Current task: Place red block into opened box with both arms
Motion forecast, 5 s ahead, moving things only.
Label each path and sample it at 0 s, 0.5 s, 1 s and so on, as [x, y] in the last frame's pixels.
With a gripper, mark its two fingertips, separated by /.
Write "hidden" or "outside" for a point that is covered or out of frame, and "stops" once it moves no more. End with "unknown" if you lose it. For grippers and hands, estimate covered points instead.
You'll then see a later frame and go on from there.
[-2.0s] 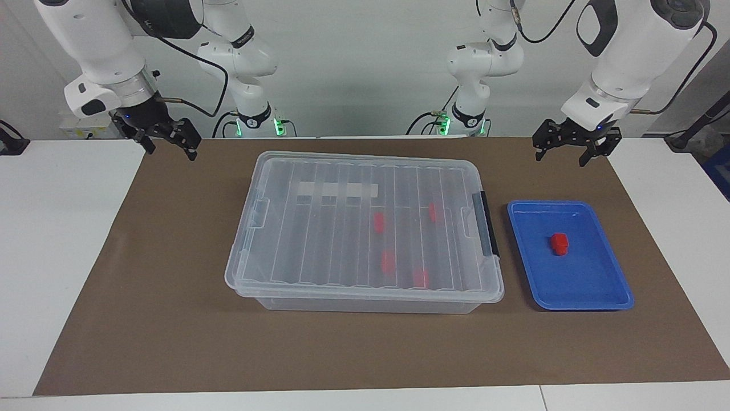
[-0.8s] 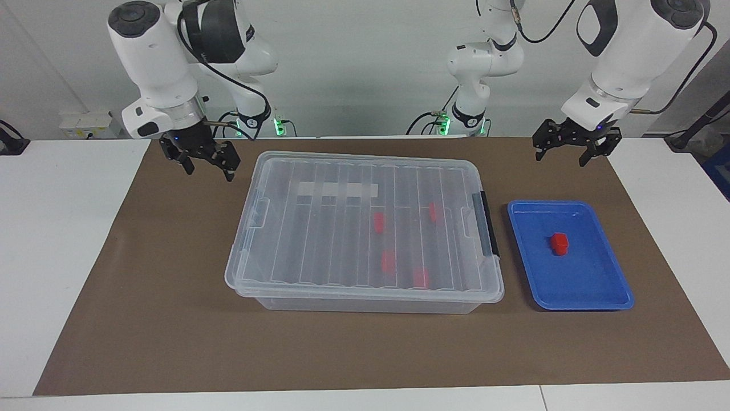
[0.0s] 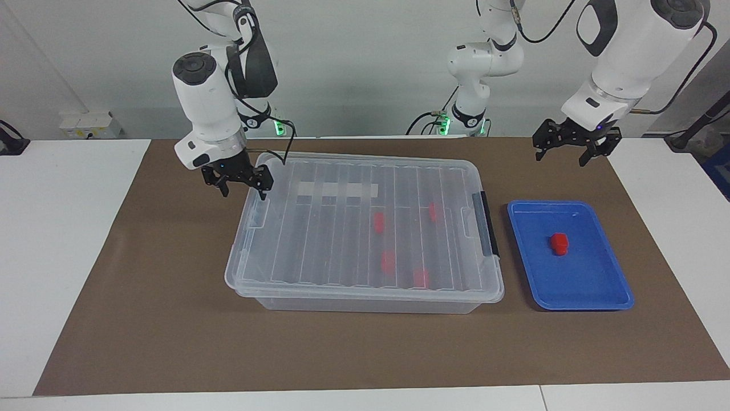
clear plastic box lid: [366, 224] [364, 224] [342, 223] [296, 221] [269, 219] stops
robot's left gripper: [541, 157]/[581, 162] [541, 157]/[581, 162] [541, 157]/[581, 162] [541, 157]/[581, 162] [541, 157]/[581, 162] [541, 157]/[581, 162] [541, 157]/[581, 162] [541, 157]/[581, 162] [543, 157]/[583, 161] [567, 202]/[605, 201] [555, 243]/[587, 240]
robot's right gripper: [228, 194]/[262, 198] [222, 192]/[256, 195] [190, 192]/[224, 194] [152, 191]/[188, 191] [131, 187]/[166, 188] [125, 183]/[163, 184] [149, 171]/[187, 177] [157, 155]/[196, 162] [150, 147]/[189, 156] [158, 147]/[197, 155] [159, 146]/[197, 155]

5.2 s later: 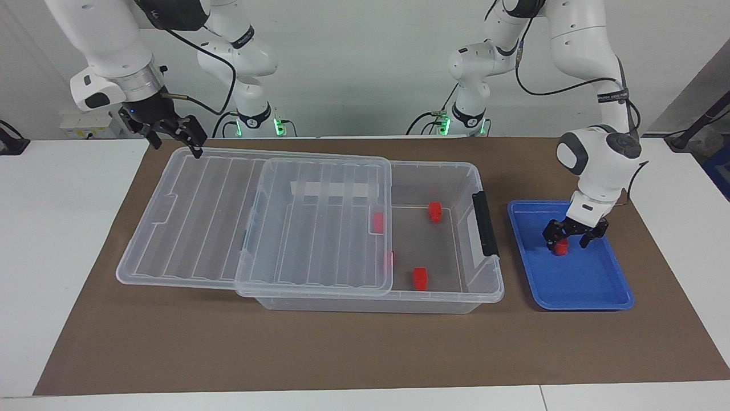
red block: [559, 243] [559, 244] [560, 244] [560, 238] [552, 226] [499, 212] [458, 209] [424, 217] [434, 227] [428, 236] [418, 235]
robot's left gripper: [551, 249]/[582, 246] [547, 246]/[576, 244] [549, 242]/[568, 241] [554, 236]/[565, 235] [535, 216]/[546, 212] [481, 207]/[490, 202] [413, 210]/[422, 206] [419, 215]/[429, 212] [429, 226]/[440, 223] [420, 235]/[430, 232] [410, 234]/[420, 231]

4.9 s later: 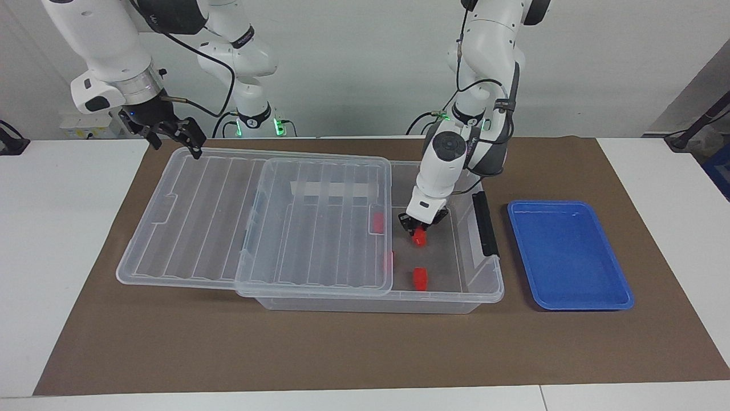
clear plastic box lid: [263, 219] [263, 219] [263, 219] [263, 219] [266, 219] [274, 220] [300, 221] [320, 222] [346, 223] [361, 224] [366, 224]
robot's left gripper: [411, 234]/[421, 231] [408, 235]/[421, 232] [416, 221]/[446, 213] [498, 175]/[528, 162] [549, 133]/[584, 130] [548, 134]/[584, 131] [556, 156]/[593, 154] [556, 156]/[593, 153] [555, 154]/[592, 152] [551, 151]/[588, 149] [553, 145]/[591, 143]
robot's right gripper: [159, 147]/[197, 155] [159, 151]/[192, 159] [147, 178]/[151, 179] [132, 197]/[132, 197] [135, 211]/[135, 211] [147, 212]/[148, 212] [178, 210]/[179, 211] [208, 209]/[209, 209] [225, 208]/[225, 208] [234, 207]/[234, 207] [241, 206]/[241, 206]

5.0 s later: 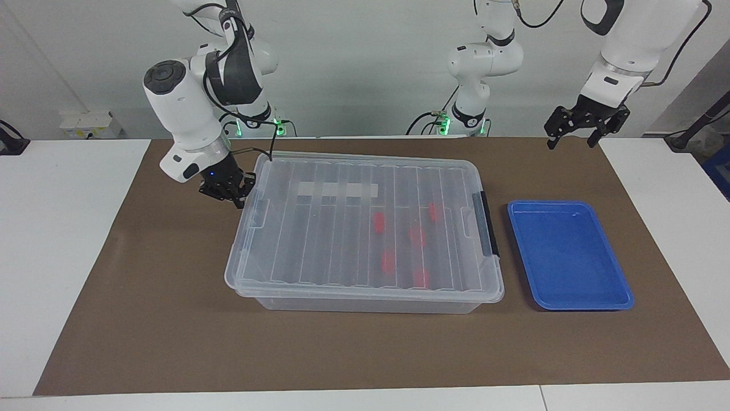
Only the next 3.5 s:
robot's right gripper: [241, 206]/[241, 206] [227, 204]/[228, 204] [196, 186]/[201, 187] [149, 163]/[183, 172] [144, 149]/[181, 158] [153, 149]/[192, 155] stops

